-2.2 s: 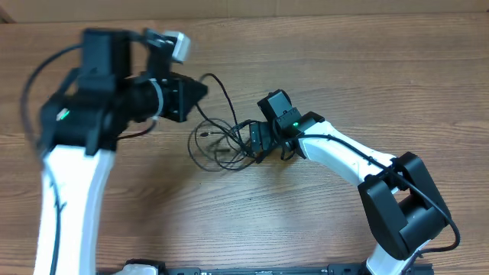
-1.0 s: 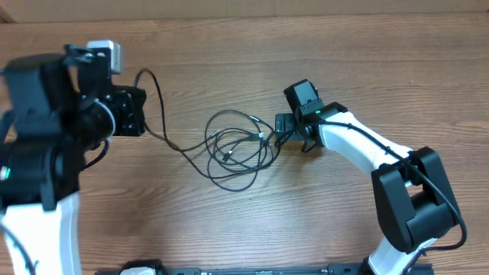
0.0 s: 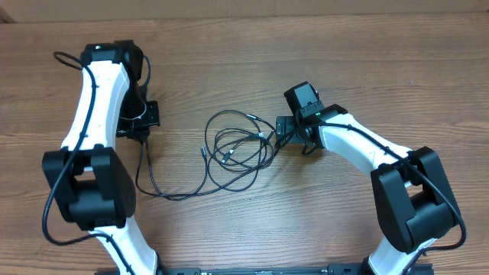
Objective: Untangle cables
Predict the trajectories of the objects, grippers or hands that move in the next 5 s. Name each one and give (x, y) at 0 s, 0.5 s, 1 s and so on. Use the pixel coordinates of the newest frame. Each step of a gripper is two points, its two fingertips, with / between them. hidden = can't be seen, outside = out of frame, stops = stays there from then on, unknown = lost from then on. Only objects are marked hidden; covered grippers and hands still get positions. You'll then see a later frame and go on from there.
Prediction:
short black cable: (195, 162) (188, 165) (181, 167) stops
robot's left gripper: (144, 142)/(144, 142) (96, 154)/(98, 153) (89, 166)/(122, 142) (114, 139)/(145, 117) (158, 161)/(191, 156) (167, 165)/(190, 167) (174, 178)/(199, 182) (174, 180)/(201, 186) (170, 158)/(201, 169) (186, 150)/(193, 154) (190, 160)/(192, 161)

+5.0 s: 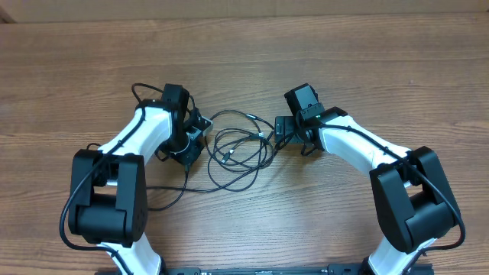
robot's left gripper: (190, 160)/(192, 161) (179, 162)/(203, 174) (182, 183)/(207, 192) (186, 174)/(208, 182) (190, 161)/(211, 173) (184, 164)/(211, 176) (171, 151)/(205, 158) (159, 152)/(178, 150) (131, 185)/(154, 169) (128, 195)/(149, 174) (131, 190)/(142, 177)

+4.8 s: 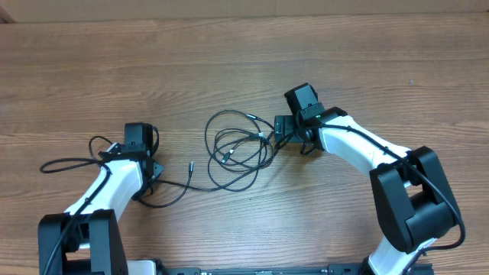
short black cable: (182, 167) (182, 167) (181, 167) (181, 167) (181, 166) (179, 159) (159, 132) (144, 120) (160, 127) (164, 131) (167, 123)
long coiled black cable: (241, 149) (241, 149) (241, 149) (241, 149) (241, 149) (240, 149) (230, 150) (216, 152) (215, 152) (215, 152) (239, 142)
robot's left gripper: (135, 187)/(142, 178) (125, 192)/(143, 175) (126, 194)/(143, 177) (127, 193)/(142, 177) (130, 186)/(130, 186) (135, 181)/(135, 181) (82, 107)/(83, 107) (72, 107)/(72, 107) (117, 102)/(117, 102) (127, 113)/(127, 113) (115, 120)/(116, 120)
robot's right gripper: (280, 130)/(313, 130) (280, 130)/(313, 130) (280, 130)/(313, 130) (280, 130)/(313, 130) (280, 130)/(313, 130) (280, 130)/(313, 130) (280, 130)/(313, 130) (278, 134)/(311, 134) (243, 146)/(272, 133) (236, 166)/(262, 145) (266, 145)/(295, 129)

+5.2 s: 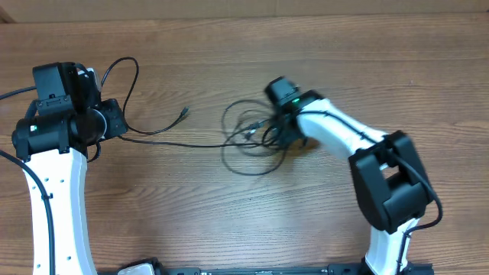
short black cable: (168, 116) (167, 138) (164, 155) (158, 152) (155, 150) (154, 149) (154, 149) (154, 149) (153, 148) (148, 144) (144, 140)
long coiled black cable: (254, 136) (273, 130) (287, 126) stops
robot's left gripper: (111, 122)/(111, 122) (98, 125)/(98, 125) (109, 146)/(131, 136) (116, 135)/(139, 124) (185, 167)/(195, 165) (222, 195)/(234, 200) (229, 201)/(238, 207) (225, 206)/(235, 213) (225, 206)/(227, 207) (208, 152)/(214, 154) (177, 125)/(197, 127)
robot's right gripper: (292, 135)/(324, 124) (319, 126)/(353, 127) (311, 128)/(345, 129) (311, 127)/(344, 129) (310, 121)/(343, 123) stops

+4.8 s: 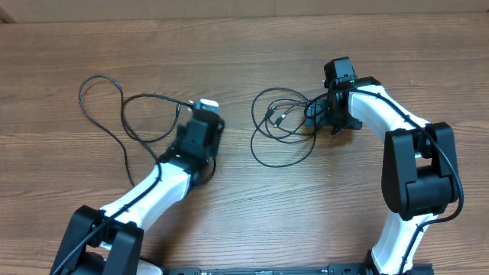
short black cable: (144, 141) (144, 140) (143, 140) (142, 140) (141, 141) (141, 141) (141, 137) (140, 130) (135, 120) (132, 114) (133, 114)
robot's left gripper: (193, 124)/(200, 125) (164, 131)/(189, 131) (166, 136)/(191, 137) (175, 143)/(188, 144) (170, 166)/(196, 160) (194, 174)/(216, 174) (205, 179)/(208, 180) (207, 130)/(208, 130) (194, 90)/(207, 96) (165, 94)/(188, 92) (117, 135)/(144, 114)

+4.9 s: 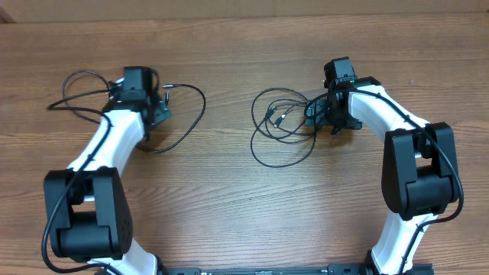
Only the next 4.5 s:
short black cable: (133, 114) (133, 114) (137, 115) (144, 118) (151, 121) stops
robot's left gripper: (123, 129)/(152, 111) (117, 148)/(140, 123) (131, 141)/(135, 138) (138, 143)/(138, 143) (124, 152)/(135, 144) (119, 149)/(136, 139) (133, 151)/(152, 141) (167, 136)/(177, 137) (174, 150)/(187, 154) (180, 149)/(184, 150)

